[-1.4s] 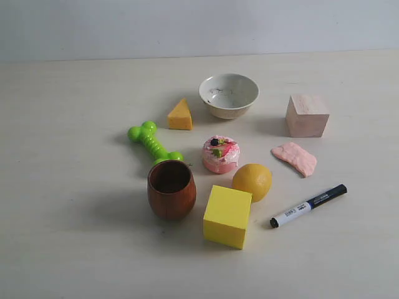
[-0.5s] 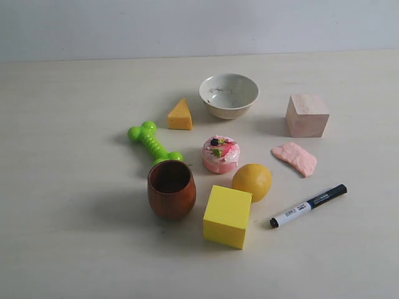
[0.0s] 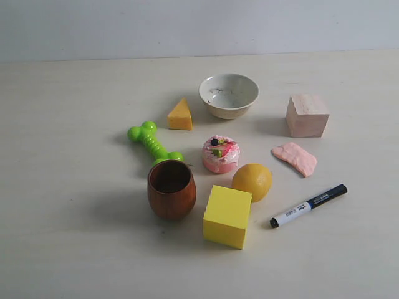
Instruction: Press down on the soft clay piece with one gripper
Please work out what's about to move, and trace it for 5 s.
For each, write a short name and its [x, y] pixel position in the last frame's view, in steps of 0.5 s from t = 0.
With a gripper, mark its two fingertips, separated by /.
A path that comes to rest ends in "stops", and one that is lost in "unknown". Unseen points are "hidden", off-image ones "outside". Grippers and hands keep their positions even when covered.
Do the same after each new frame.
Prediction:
robot's right gripper: outside outside outside [365, 63]/[366, 63] [377, 9]/[377, 9] [310, 105]/[310, 105] [289, 128]/[290, 128] [291, 154]/[292, 154] [295, 139]/[295, 139] [299, 149]/[299, 149] [294, 146]/[294, 146]

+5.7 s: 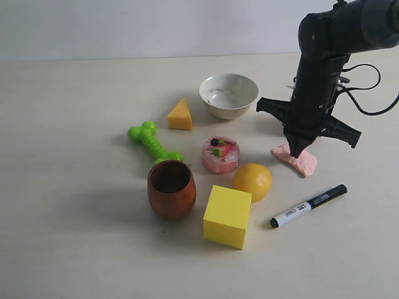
robot's right gripper: [296, 155]/[296, 156] [296, 163]/[296, 163] [294, 169]/[295, 169] [295, 170]/[295, 170] [295, 165]/[295, 165] [297, 149]/[297, 149] [268, 112]/[268, 112] [261, 83]/[261, 83] [282, 78]/[283, 78] outside outside

